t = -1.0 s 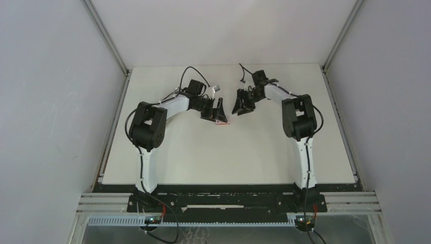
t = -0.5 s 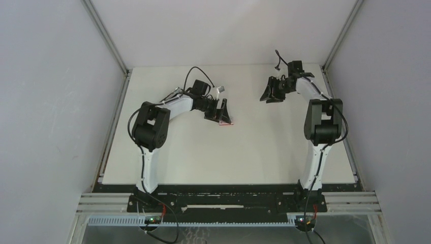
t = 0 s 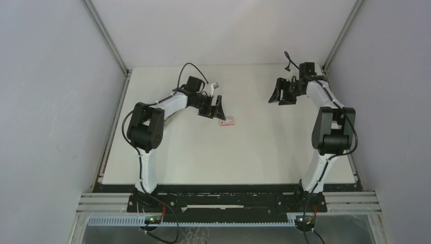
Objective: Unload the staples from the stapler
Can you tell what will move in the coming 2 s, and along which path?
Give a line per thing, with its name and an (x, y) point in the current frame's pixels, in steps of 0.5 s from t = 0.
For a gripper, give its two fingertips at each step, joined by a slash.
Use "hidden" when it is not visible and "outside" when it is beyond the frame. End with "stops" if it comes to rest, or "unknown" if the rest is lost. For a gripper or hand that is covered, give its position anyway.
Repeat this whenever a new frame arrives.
robot's left gripper: (214, 117)/(225, 118) (177, 97)/(193, 104) (145, 112)/(164, 116) (138, 126)/(159, 130) (140, 131)/(160, 134)
robot's right gripper: (270, 102)/(279, 104) (286, 108)/(306, 105) (289, 114)/(310, 110) (291, 123)/(312, 120) (288, 132)/(309, 129)

